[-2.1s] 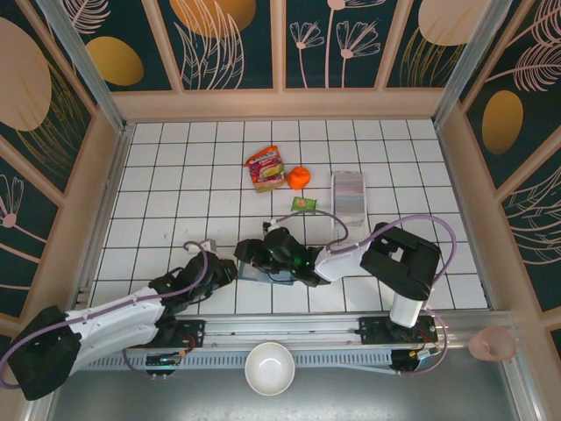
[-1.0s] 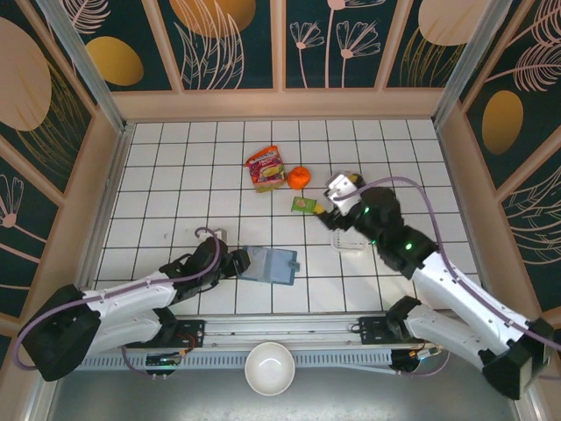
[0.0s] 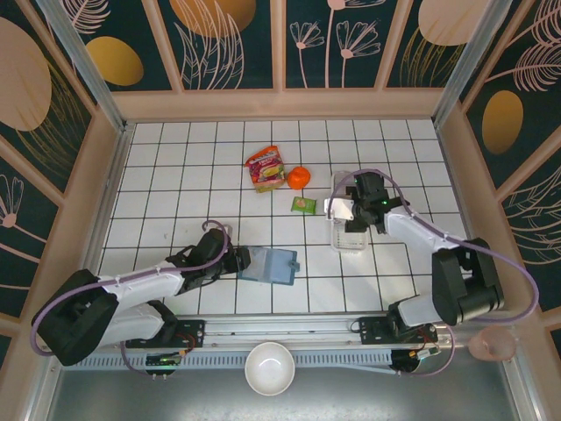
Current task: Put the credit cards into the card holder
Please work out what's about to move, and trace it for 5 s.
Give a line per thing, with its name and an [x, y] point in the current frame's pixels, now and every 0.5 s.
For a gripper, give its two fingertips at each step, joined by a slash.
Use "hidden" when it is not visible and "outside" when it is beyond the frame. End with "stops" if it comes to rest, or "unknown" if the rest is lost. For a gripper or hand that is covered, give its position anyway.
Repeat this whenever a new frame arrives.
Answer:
blue card holder: [267, 265] [267, 265] [267, 265] [267, 265] [272, 267] [277, 269] [279, 270] stops
robot's left gripper: [235, 259]/[248, 257] [236, 258]/[248, 256] [239, 257]/[248, 256] [242, 256]/[250, 254] [245, 255]/[252, 254] [250, 257]/[257, 256] [249, 266]/[259, 265] [251, 270]/[259, 270] [253, 273]/[260, 272] stops
robot's right gripper: [347, 222]/[348, 197] [347, 221]/[346, 200] [348, 218]/[347, 204] [349, 217]/[348, 210] [350, 217]/[350, 217] [343, 212]/[343, 212] [327, 203]/[328, 203] [296, 255]/[297, 255] [288, 267]/[288, 267] stops

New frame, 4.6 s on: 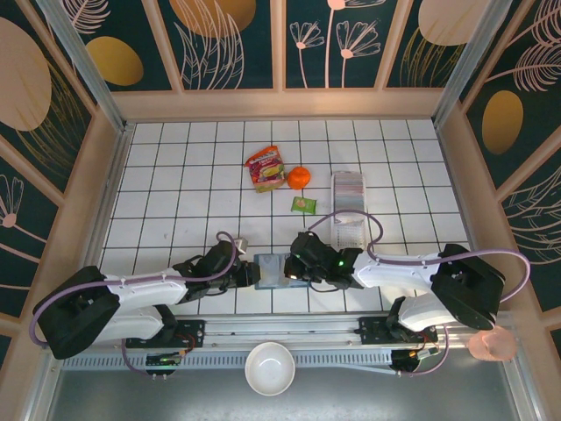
pale credit card: [287, 267] [286, 266] [285, 265] [285, 265] [283, 267] [281, 269] [280, 270] [279, 271] [278, 271] stops
robot's left gripper: [254, 274]/[260, 273] [254, 274]/[258, 274] [254, 274]/[256, 274] [255, 274]/[256, 274] [255, 274]/[256, 274] [247, 274]/[252, 274] [247, 275]/[249, 275] [256, 277]/[257, 277] [258, 277]/[258, 277] [252, 277]/[257, 277] [240, 275]/[247, 275]
robot's right gripper: [288, 268]/[288, 268] [284, 268]/[284, 268] [286, 267]/[286, 267] [286, 266]/[286, 266] [286, 269]/[286, 269] [283, 270]/[283, 270] [282, 271]/[283, 271] [282, 272]/[282, 272] [281, 273]/[281, 273] stops

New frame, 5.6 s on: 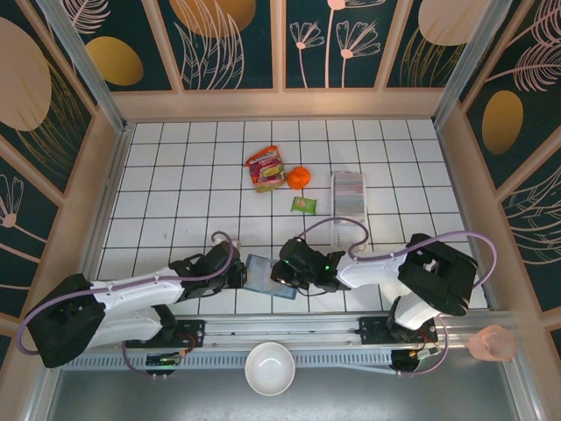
blue card holder: [272, 277] [272, 277] [274, 276] [280, 276] [282, 277] [284, 277] stops
robot's left gripper: [243, 275]/[244, 275] [243, 275]/[245, 275] [245, 274]/[246, 274] [251, 278]/[252, 278] [253, 278]/[254, 278] stops
robot's right gripper: [275, 276]/[278, 277] [275, 274]/[277, 275] [268, 271]/[279, 275] [274, 271]/[289, 275] [282, 274]/[290, 275] [276, 273]/[285, 273] [274, 269]/[283, 271] [272, 267]/[283, 269] [285, 264]/[285, 264] [289, 270]/[289, 270] [284, 270]/[284, 270]

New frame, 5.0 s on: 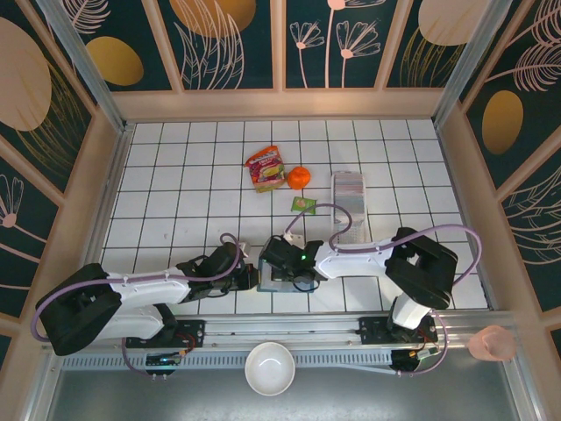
robot's left gripper: [257, 277]/[258, 277] [252, 276]/[256, 275] [251, 274]/[259, 274] [253, 277]/[264, 276] [265, 271]/[268, 271] [271, 274]/[272, 274] [272, 275]/[273, 275] [273, 274]/[274, 274] [272, 275]/[272, 275] [267, 273]/[267, 273] [253, 270]/[253, 270]
robot's right gripper: [284, 270]/[284, 270] [290, 268]/[299, 268] [296, 277]/[304, 278] [298, 278]/[310, 279] [302, 276]/[315, 278] [302, 279]/[314, 280] [289, 276]/[304, 278] [286, 273]/[300, 277] [280, 271]/[293, 275] [271, 269]/[283, 273] [259, 262]/[270, 266]

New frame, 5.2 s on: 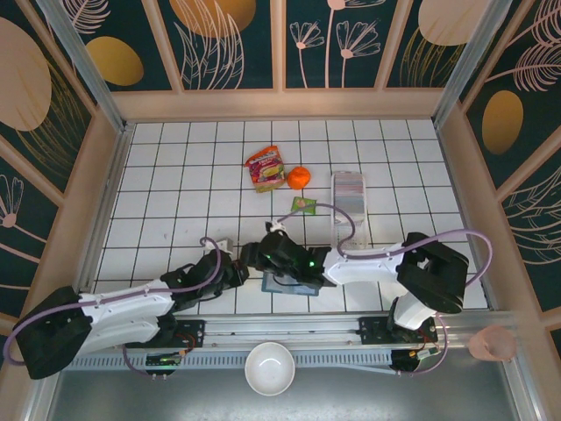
pale credit card: [349, 217] [349, 217] [349, 217] hidden hidden hidden hidden hidden hidden hidden [296, 274]
robot's left gripper: [247, 269]/[247, 269] [244, 265]/[252, 263] [252, 262]/[264, 261] [255, 266]/[267, 265] [255, 266]/[267, 266] [256, 266]/[268, 265] [258, 267]/[269, 266] [259, 267]/[269, 267] [259, 265]/[270, 265] [259, 265]/[269, 265] [264, 268]/[268, 268]
robot's right gripper: [244, 253]/[256, 256] [264, 210]/[283, 203] [349, 209]/[361, 185] [348, 224]/[350, 198] [346, 221]/[346, 201] [347, 219]/[346, 207] [348, 216]/[347, 210] [350, 216]/[350, 216] [337, 209]/[337, 209] [320, 232]/[320, 232] [299, 271]/[299, 271]

